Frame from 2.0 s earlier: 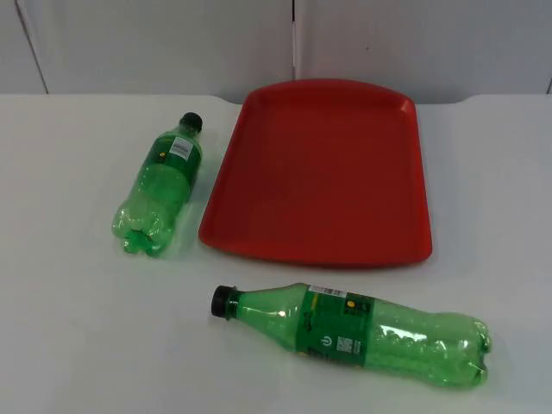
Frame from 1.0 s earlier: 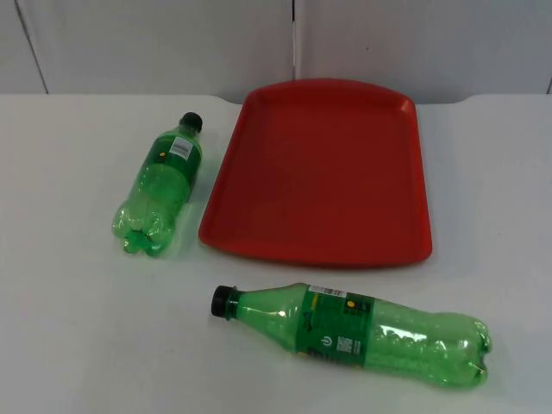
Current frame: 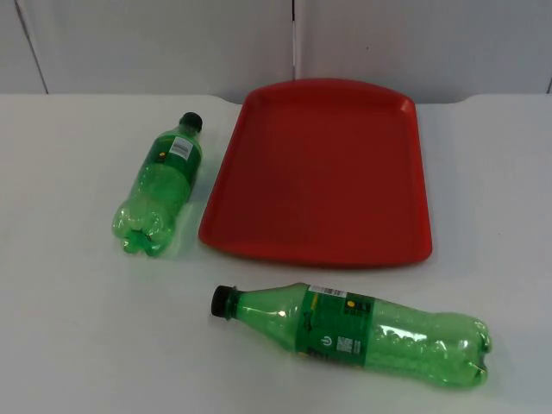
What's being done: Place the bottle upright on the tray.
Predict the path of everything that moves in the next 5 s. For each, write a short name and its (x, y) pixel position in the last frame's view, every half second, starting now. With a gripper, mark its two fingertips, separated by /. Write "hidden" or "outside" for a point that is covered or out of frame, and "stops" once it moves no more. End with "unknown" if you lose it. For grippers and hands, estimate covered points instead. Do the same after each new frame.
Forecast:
robot's left gripper: outside outside outside (37, 19)/(109, 16) (111, 49)/(176, 48) (139, 101)/(202, 105) (146, 138)/(208, 140) (150, 154)/(211, 156) (157, 160)/(216, 161) (154, 158)/(213, 161) (156, 165)/(214, 167)

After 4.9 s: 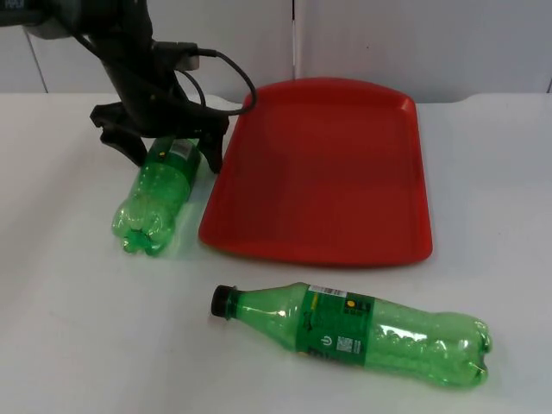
green plastic bottle: (162, 183) (160, 181) (159, 180) hidden hidden hidden hidden hidden (224, 9) (260, 29) (274, 64)
robot's left gripper: (156, 164)/(214, 166) (160, 169)/(210, 171) (167, 170)/(198, 172) (174, 17)/(209, 13) outside outside outside outside outside outside (277, 43)/(307, 52)

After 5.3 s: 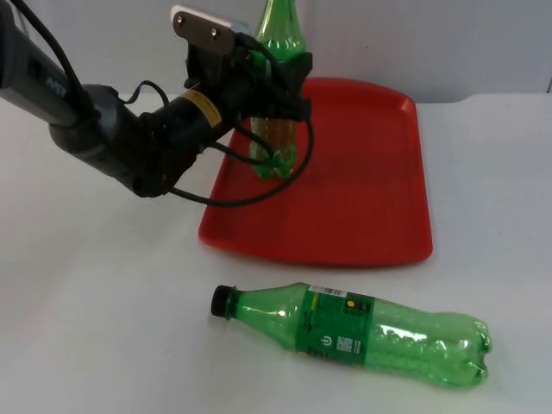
robot's left gripper: (278, 53)/(308, 63) (284, 55)/(315, 67) (275, 55)/(326, 75) (275, 56)/(326, 75) (279, 68)/(331, 89) (255, 81)/(307, 101) (245, 88)/(299, 110) (202, 67)/(266, 85) outside outside outside

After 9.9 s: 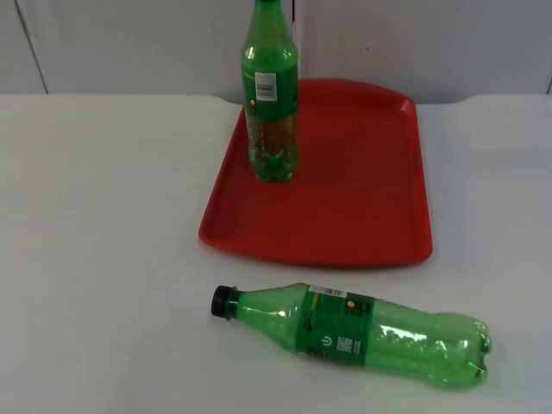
robot's right gripper: outside outside outside outside outside (418, 209)/(451, 157) (343, 300)/(348, 226) (318, 325)/(331, 252) (309, 353)/(324, 284) (301, 383)/(316, 309) (301, 390)/(315, 320)

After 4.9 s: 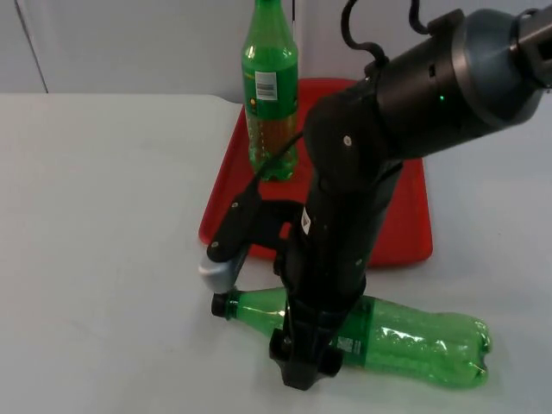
green plastic bottle: (357, 332) (358, 334) (351, 297) (332, 198) (313, 99) (411, 26) (510, 6) (502, 14) (442, 15) (380, 22) (372, 67)
robot's right gripper: (299, 384)/(313, 314) (303, 382)/(314, 328) (322, 386)/(329, 342) (308, 367)/(322, 324) (219, 132)/(253, 98) outside outside outside outside outside (340, 46)/(373, 41)

